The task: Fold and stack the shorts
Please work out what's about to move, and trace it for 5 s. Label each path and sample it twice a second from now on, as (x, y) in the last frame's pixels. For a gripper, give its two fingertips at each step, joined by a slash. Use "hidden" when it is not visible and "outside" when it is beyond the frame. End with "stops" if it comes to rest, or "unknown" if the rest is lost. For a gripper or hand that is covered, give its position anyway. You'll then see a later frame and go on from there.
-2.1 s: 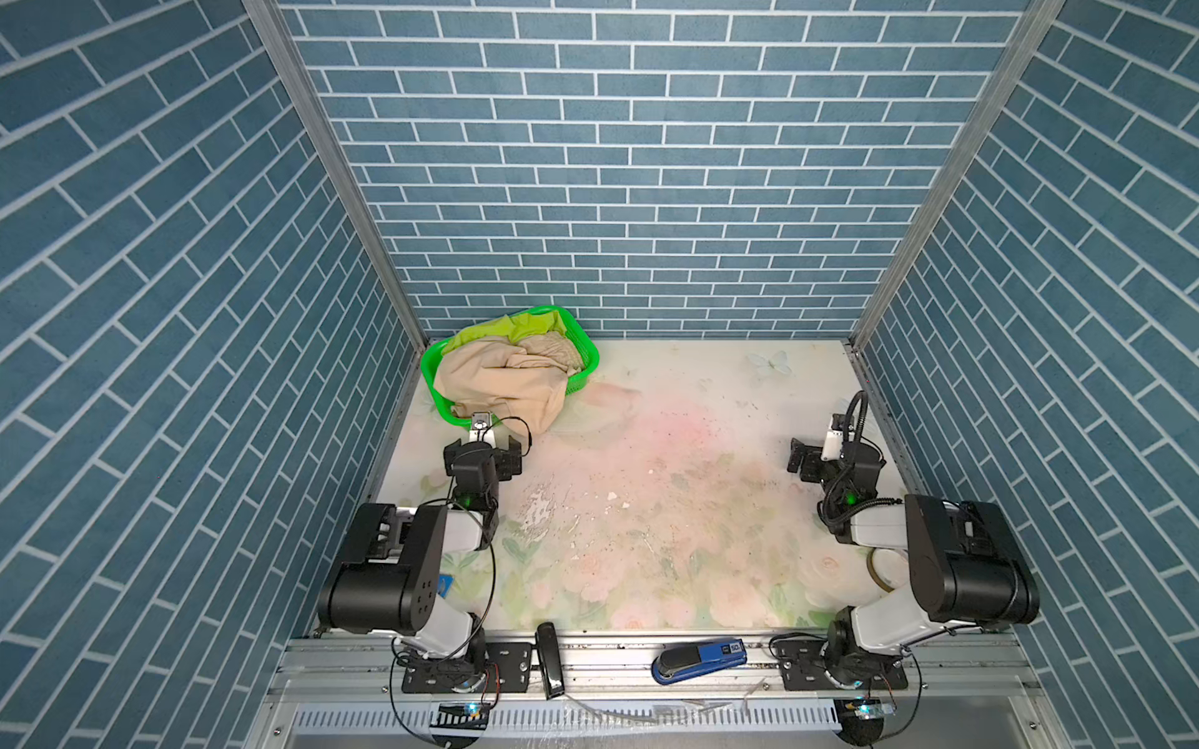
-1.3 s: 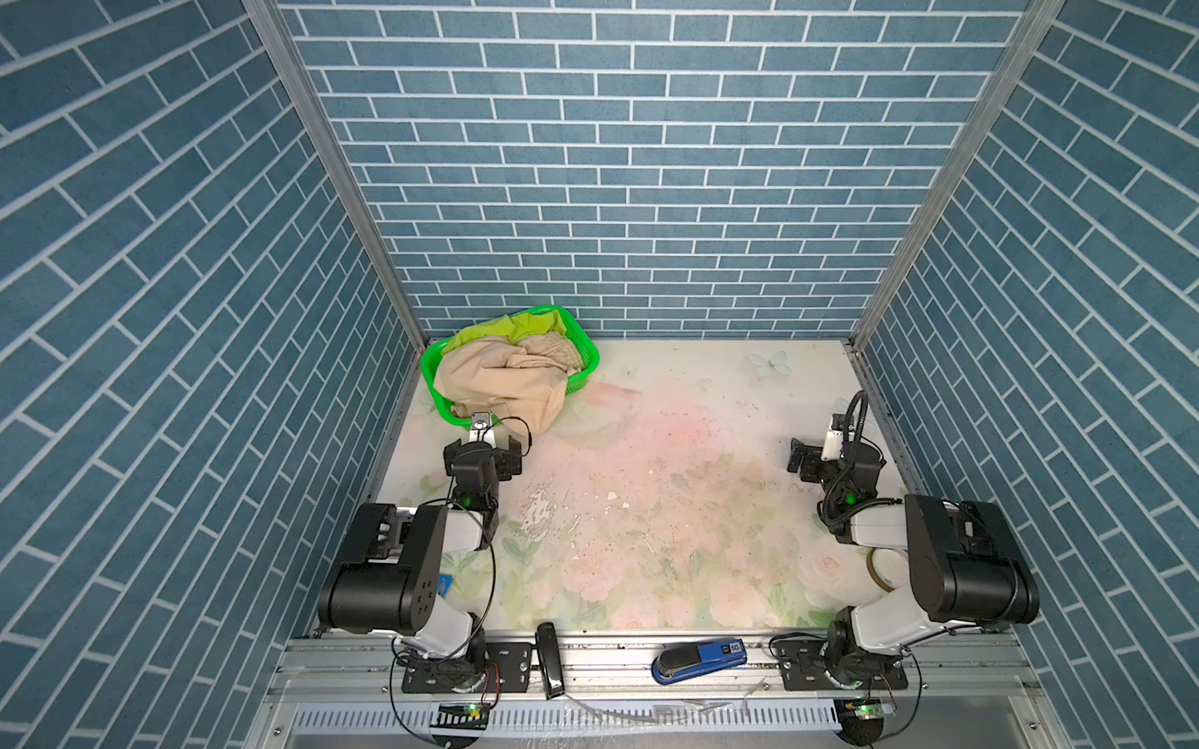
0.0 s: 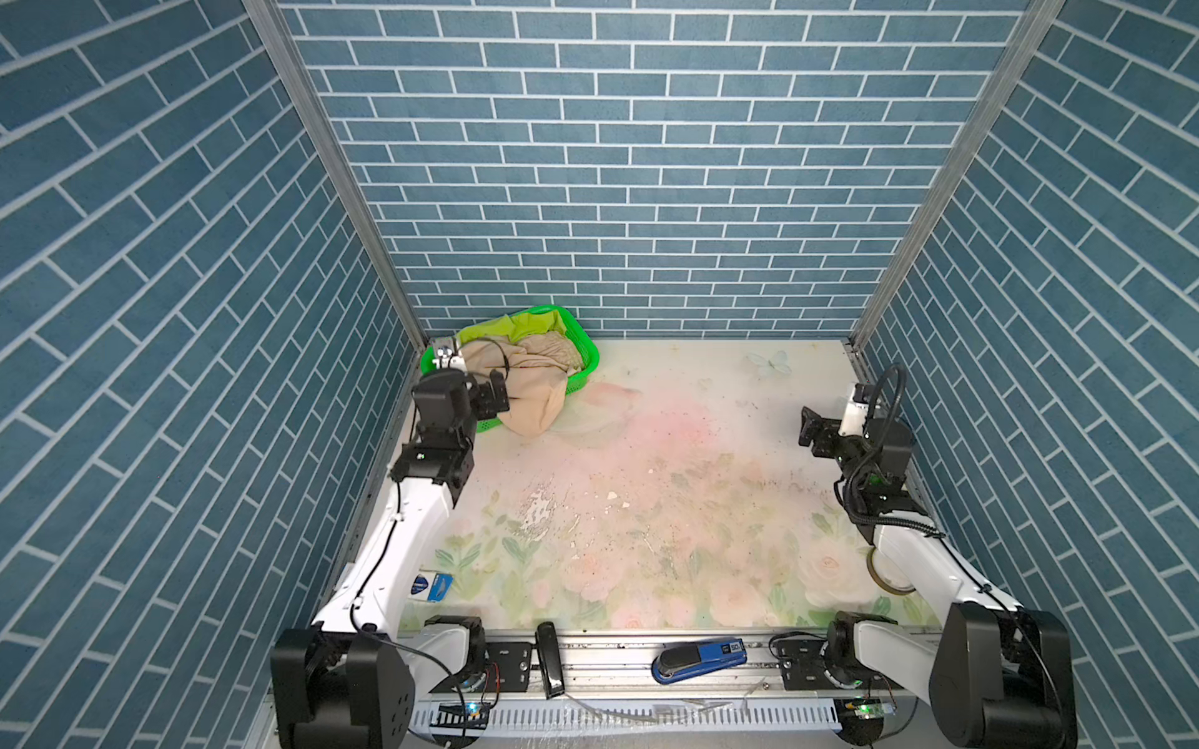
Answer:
beige drawstring shorts: (511, 378) (511, 378) (512, 378) (526, 379) (581, 404) (631, 476) stops
robot's left gripper: (441, 383)/(495, 375) (493, 382)/(538, 382) (514, 386)/(523, 387) (529, 358)/(530, 358) (612, 342)/(614, 343) (633, 396)/(673, 416) (544, 412)/(589, 417) (495, 426)/(539, 424) (464, 440)/(508, 434) (432, 448)/(476, 435) (416, 447)/(459, 431)
robot's right gripper: (804, 411)/(848, 416) (751, 428)/(791, 421) (745, 438)/(782, 432) (745, 440)/(782, 434) (750, 417)/(789, 410) (751, 445)/(790, 441) (715, 458)/(747, 454) (690, 458)/(722, 451) (715, 471)/(751, 468) (703, 489)/(728, 488) (702, 486)/(711, 486)

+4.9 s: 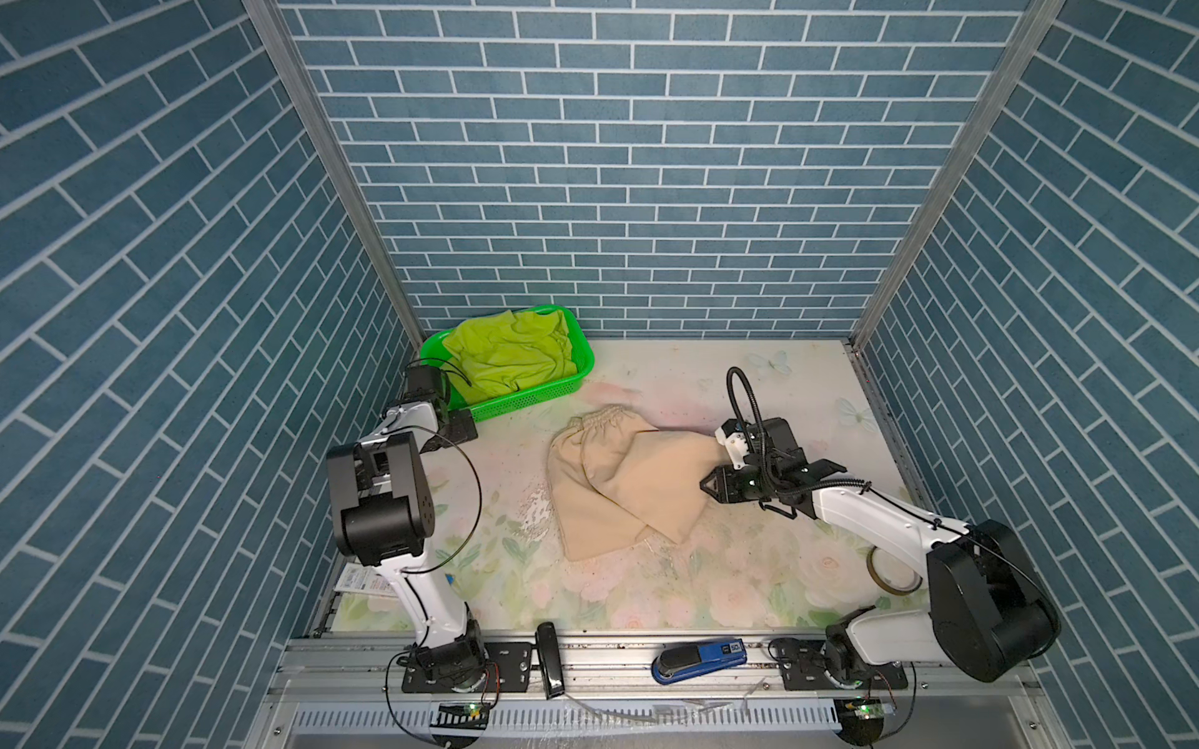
beige drawstring shorts: (631, 477) (622, 476) (613, 479) (613, 477) (613, 477) (613, 467) (614, 456) (631, 461) (648, 476) stops
robot's left gripper: (421, 447)/(465, 433) (415, 449)/(457, 427) (409, 439)/(458, 413) (515, 444)/(563, 440) (663, 441)/(709, 466) (663, 467)/(703, 492) (640, 444)/(642, 445) (660, 388)/(662, 389) (661, 394)/(707, 414) (616, 475)/(660, 497) (660, 500)/(677, 509)
robot's right gripper: (701, 486)/(713, 485) (693, 448)/(693, 448) (579, 412)/(589, 404) (678, 391)/(706, 379) (745, 480)/(777, 482) (780, 477)/(817, 483) (756, 490)/(789, 494) (727, 479)/(754, 477) (716, 476)/(741, 474) (710, 468)/(738, 469) (727, 465)/(758, 464)

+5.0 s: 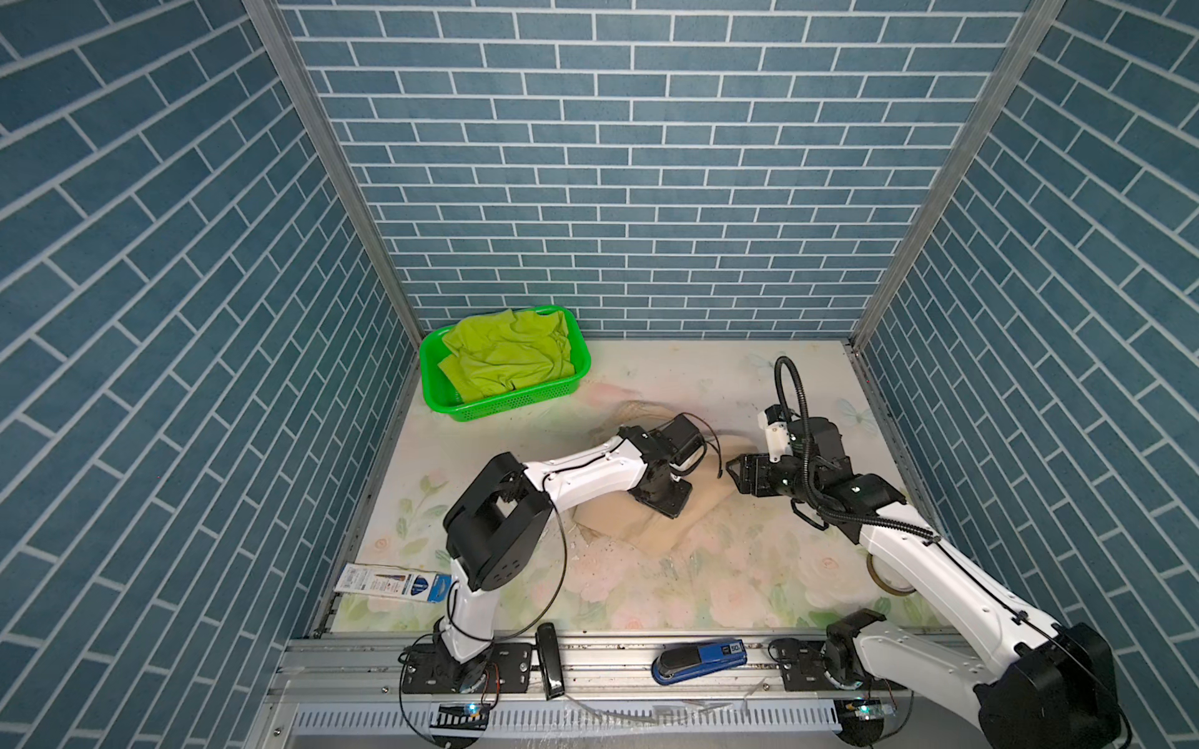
beige drawstring shorts: (652, 479) (724, 512) (737, 513) (740, 513) (740, 513) (732, 516) (732, 515) (728, 504) (684, 460) (682, 426) (673, 413)
robot's left gripper: (660, 500)/(677, 509) (737, 450)/(773, 465) (550, 426)/(599, 423) (503, 463)/(554, 454) (515, 475)/(563, 465) (590, 480)/(630, 475) (627, 488)/(665, 487) (650, 487)/(651, 487) (608, 405)/(611, 406) (577, 337)/(580, 339) (566, 348)/(569, 350)
robot's right gripper: (727, 465)/(758, 464) (770, 438)/(811, 437) (679, 498)/(709, 475) (660, 499)/(678, 472) (664, 475)/(664, 474) (670, 443)/(671, 442) (676, 450)/(676, 449) (683, 439)/(684, 438) (733, 398)/(734, 397) (765, 331)/(767, 331) (786, 326)/(787, 325)

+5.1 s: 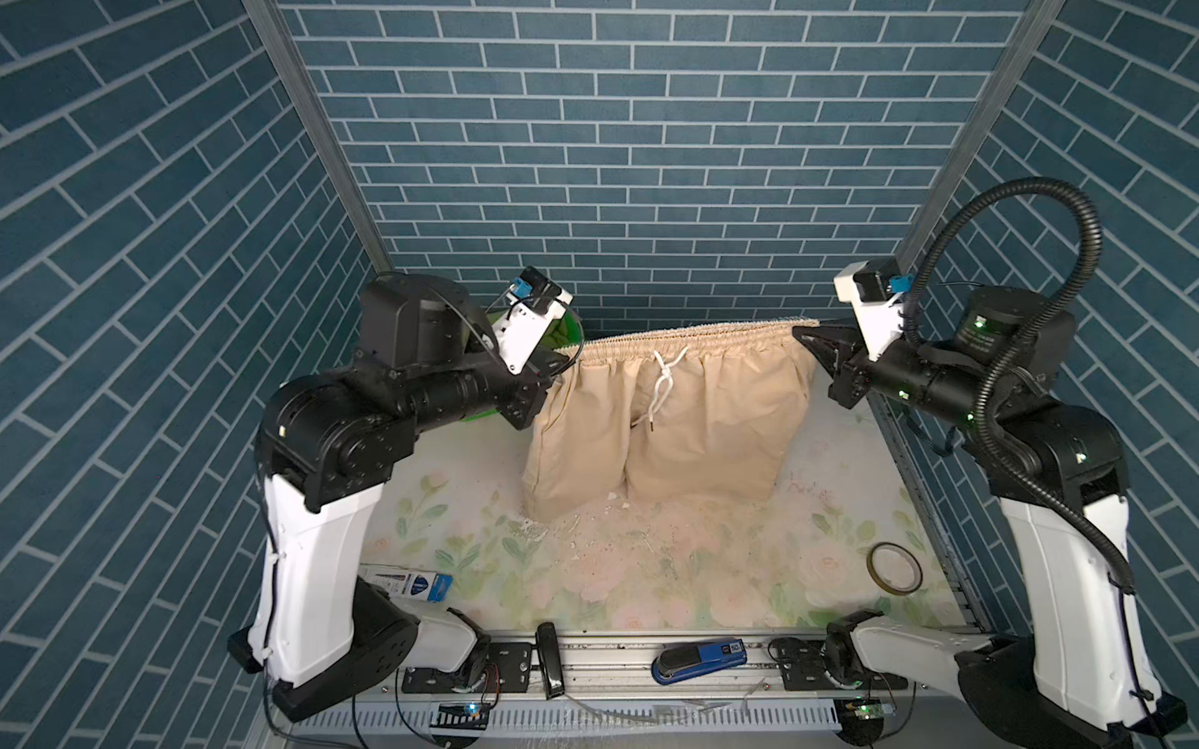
beige drawstring shorts: (671, 412) (680, 451) (682, 442) (686, 449) (686, 449) (686, 449) (686, 449) (686, 449) (686, 449) (687, 449) (699, 457)
robot's left gripper: (563, 355)/(566, 358) (570, 349)/(573, 352) (605, 345)/(608, 347) (561, 323)/(602, 339) (620, 427)/(662, 453) (621, 509)/(659, 542) (626, 504)/(662, 536) (630, 511)/(661, 540) (634, 509)/(660, 534) (650, 519)/(651, 520) (674, 519)/(675, 520)
robot's right gripper: (796, 327)/(797, 326) (797, 327)/(798, 326) (758, 330)/(759, 330) (733, 318)/(755, 317) (776, 405)/(810, 408) (790, 516)/(824, 528) (799, 518)/(811, 524) (805, 523)/(806, 523) (792, 518)/(825, 534) (803, 513)/(803, 513) (840, 465)/(840, 465)

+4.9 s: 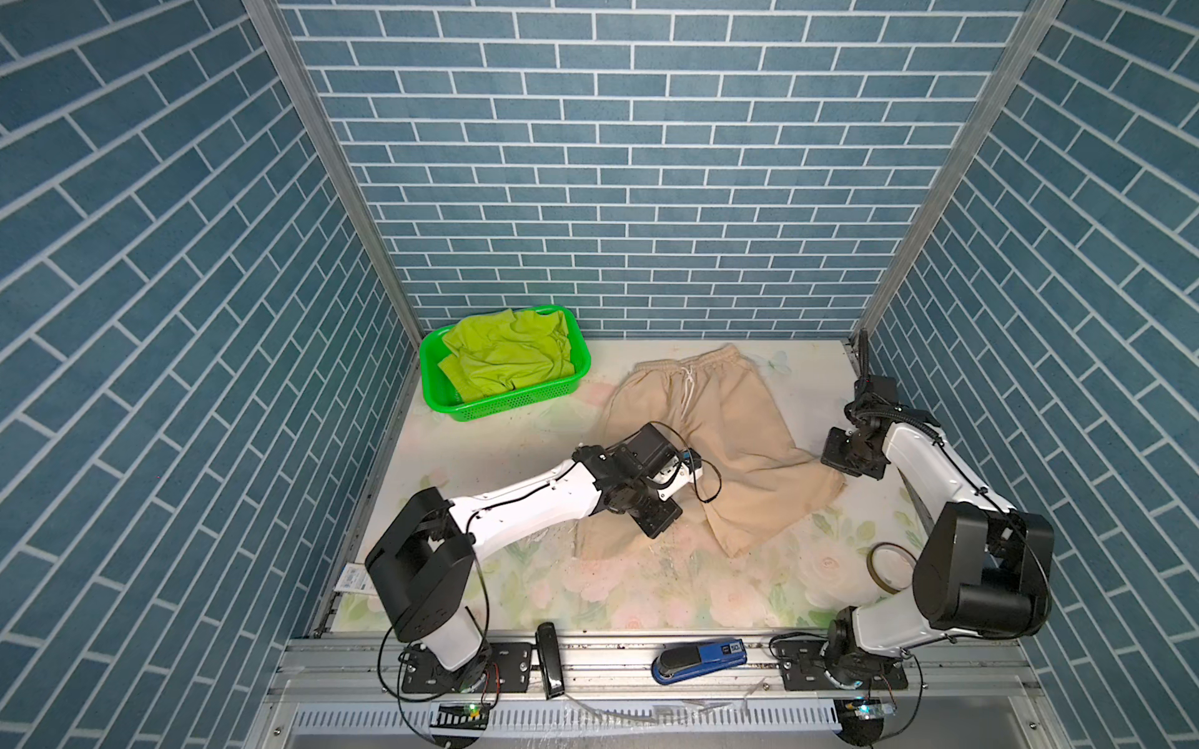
beige drawstring shorts: (699, 455) (699, 467) (699, 468) (699, 468) (698, 468) (695, 473) (689, 479) stops
robot's left gripper: (670, 519)/(671, 520) (664, 519)/(692, 549) (591, 439)/(632, 450) (554, 476)/(598, 481) (542, 478)/(588, 481) (541, 483)/(586, 487) (554, 456)/(598, 462) (596, 392)/(634, 397) (608, 392)/(643, 397) (628, 390)/(630, 390) (602, 377)/(604, 377)
robot's right gripper: (837, 466)/(837, 466) (820, 462)/(842, 470) (732, 511)/(754, 510) (684, 581)/(707, 566) (695, 554)/(700, 551) (698, 577)/(701, 575) (692, 566)/(730, 549) (706, 504)/(741, 502) (706, 491)/(736, 491) (722, 492)/(747, 494) (764, 442)/(798, 455)

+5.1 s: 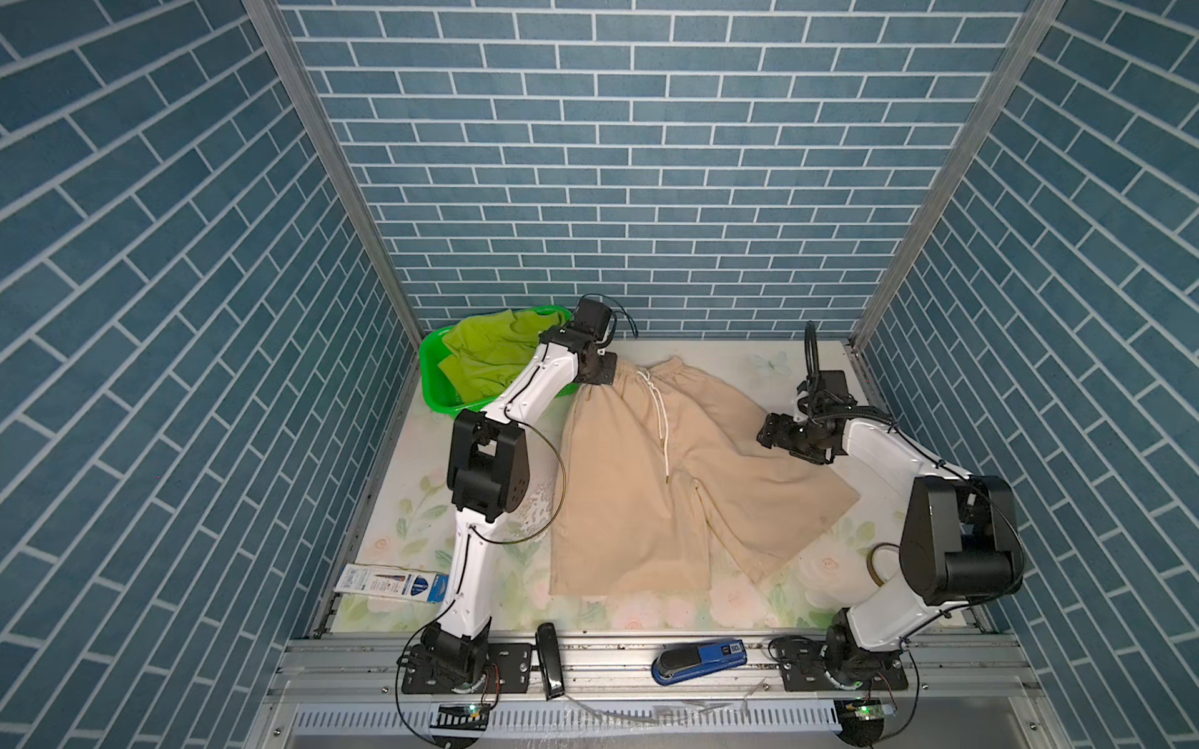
robot's right gripper: (758, 438)/(792, 449) (746, 494)/(785, 503) (804, 462)/(846, 482) (813, 462)/(824, 466) (817, 430)/(818, 431) (820, 471)/(854, 485) (828, 477)/(828, 478) (846, 415)/(853, 419) (775, 448)/(804, 460) (606, 574)/(628, 543) (565, 596)/(580, 563)

